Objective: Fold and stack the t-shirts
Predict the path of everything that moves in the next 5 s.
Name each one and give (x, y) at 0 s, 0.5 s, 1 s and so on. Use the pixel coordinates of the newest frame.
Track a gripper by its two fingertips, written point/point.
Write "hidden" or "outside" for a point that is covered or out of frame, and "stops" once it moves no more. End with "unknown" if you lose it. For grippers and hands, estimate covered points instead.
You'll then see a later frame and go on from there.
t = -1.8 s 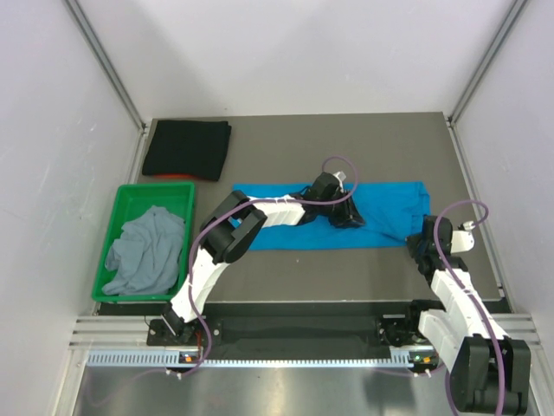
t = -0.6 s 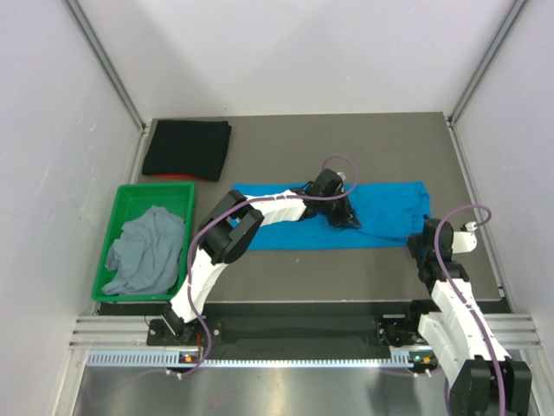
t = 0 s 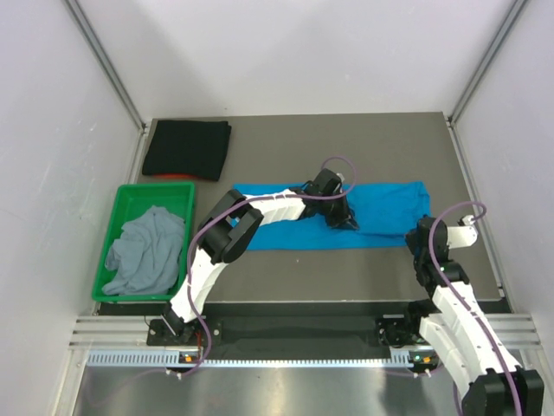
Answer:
robot's left gripper: (358, 228)/(358, 228) (355, 227)/(355, 227) (354, 226)/(354, 226) (348, 229)/(350, 229) (349, 220)/(352, 219) (350, 221)/(353, 220) (341, 225)/(345, 224) (342, 224)/(345, 224) (349, 222)/(352, 221) (356, 223)/(357, 223) (356, 229)/(356, 229)
robot's right gripper: (415, 231)/(415, 231) (412, 237)/(412, 237) (413, 244)/(413, 244) (410, 237)/(410, 237) (407, 238)/(407, 238) (400, 222)/(400, 222) (394, 208)/(394, 208) (395, 204)/(395, 204) (402, 206)/(402, 206) (403, 206)/(403, 206) (404, 201)/(404, 201)

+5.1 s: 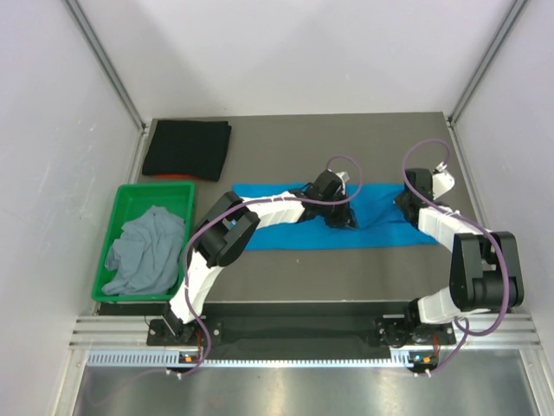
blue t-shirt: (333, 217) (333, 217) (333, 217) (333, 217) (333, 217) (333, 217) (333, 217) (333, 217) (333, 216) (335, 213) (347, 197)
robot's left gripper: (356, 228)/(356, 228) (351, 227)/(358, 229) (346, 230)/(350, 242) (361, 224)/(362, 237) (366, 224)/(366, 224) (359, 213)/(360, 217) (356, 211)/(362, 218) (293, 193)/(301, 194) (276, 199)/(284, 200) (267, 201)/(275, 200) (256, 205)/(266, 205)
robot's right gripper: (404, 201)/(404, 201) (404, 199)/(404, 199) (403, 199)/(403, 199) (403, 202)/(403, 202) (403, 200)/(403, 200) (401, 200)/(405, 204) (402, 201)/(404, 202) (402, 211)/(405, 214) (416, 184)/(422, 189) (415, 186)/(415, 186) (411, 144)/(411, 144)

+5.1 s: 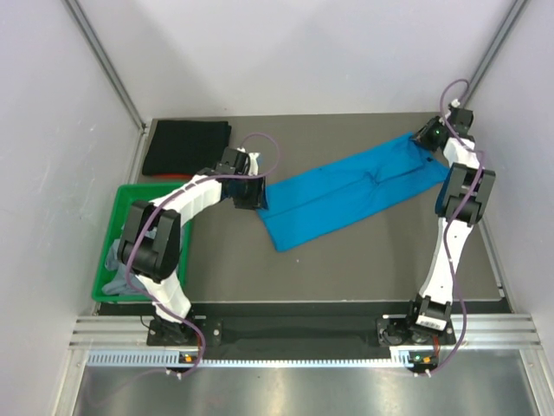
blue t-shirt: (351, 192) (350, 192) (350, 192) (350, 192) (350, 193) (352, 193) (354, 201) (358, 217) (361, 216) (364, 205) (367, 198)
robot's left gripper: (257, 209)/(268, 209) (252, 187)/(264, 188) (247, 190)/(258, 192) (253, 196)/(253, 196) (251, 197)/(251, 197) (252, 197)/(252, 197) (263, 236)/(263, 236) (285, 269)/(285, 269) (299, 256)/(299, 256) (315, 208)/(315, 208) (334, 181)/(334, 181)
robot's right gripper: (410, 139)/(412, 141) (426, 134)/(436, 144) (347, 203)/(360, 213) (293, 236)/(303, 247) (278, 241)/(285, 251) (280, 246)/(280, 246) (320, 267)/(320, 267) (359, 298)/(359, 298) (364, 300)/(364, 300) (367, 261)/(367, 261) (388, 240)/(388, 240)

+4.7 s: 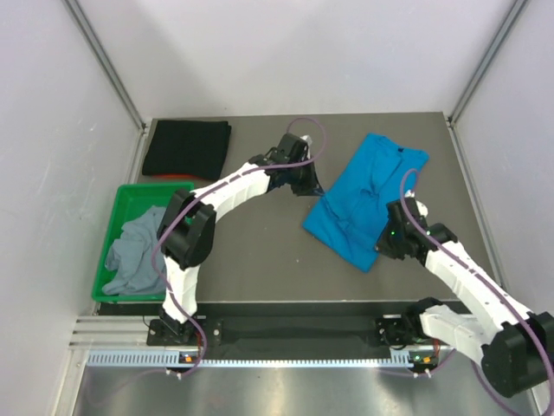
blue t-shirt: (366, 200) (368, 195) (370, 192) stops
robot's left gripper: (322, 194)/(322, 194) (339, 174)/(339, 174) (341, 170)/(341, 170) (342, 163)/(342, 163) (332, 167)/(344, 162) (307, 168)/(318, 169) (306, 209)/(317, 211) (311, 217)/(321, 219) (315, 217)/(320, 218) (316, 219)/(316, 219) (306, 236)/(306, 236)
robot's right gripper: (377, 248)/(377, 248) (392, 233)/(392, 233) (397, 218)/(397, 218) (399, 212)/(399, 212) (399, 207)/(404, 209) (405, 199)/(413, 204) (388, 238)/(396, 247) (380, 245)/(388, 254) (380, 248)/(383, 252) (384, 252)/(384, 252) (387, 250)/(396, 258)

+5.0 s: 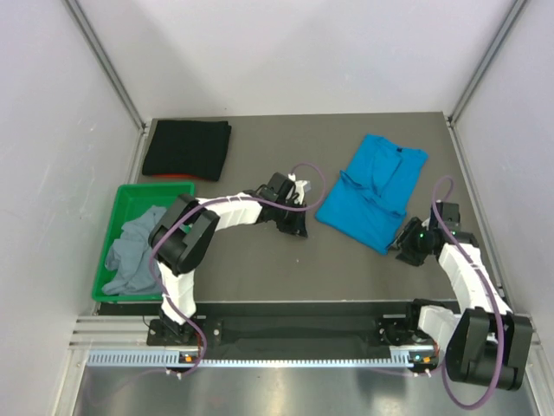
blue t-shirt: (372, 192) (372, 192) (372, 193) (367, 198) (336, 225) (331, 230) stops
robot's left gripper: (305, 236)/(307, 237) (311, 217)/(320, 217) (317, 214)/(324, 215) (315, 224)/(315, 224) (291, 271)/(291, 271) (282, 240)/(292, 241) (272, 196)/(280, 195) (267, 196)/(275, 195) (274, 225)/(277, 225) (293, 241)/(294, 241) (297, 233)/(298, 233)
robot's right gripper: (388, 249)/(396, 256) (392, 238)/(401, 246) (393, 230)/(402, 238) (393, 216)/(402, 223) (384, 207)/(393, 213) (369, 185)/(374, 188) (364, 175)/(365, 176) (358, 165)/(364, 168) (376, 197)/(378, 198) (367, 250)/(367, 250) (367, 248)/(367, 248)

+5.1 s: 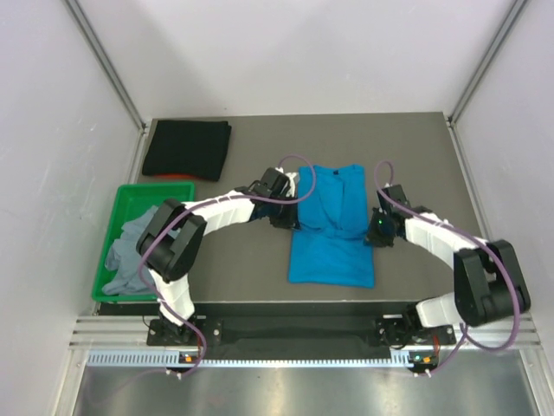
robot's left gripper: (298, 229)/(300, 229) (291, 211)/(297, 211) (290, 219)/(299, 221) (291, 221)/(299, 223) (295, 224)/(296, 224) (295, 224)/(295, 224) (294, 222)/(294, 222) (291, 221)/(291, 221) (292, 211)/(296, 211) (301, 216)/(305, 217) (289, 218)/(293, 218)
robot's right gripper: (366, 243)/(366, 243) (362, 215)/(372, 218) (367, 217)/(374, 219) (366, 222)/(374, 223) (366, 223)/(367, 223) (368, 215)/(368, 215) (367, 215)/(367, 215) (367, 216)/(367, 216) (362, 212)/(370, 214) (358, 219)/(364, 221) (361, 236)/(368, 238)

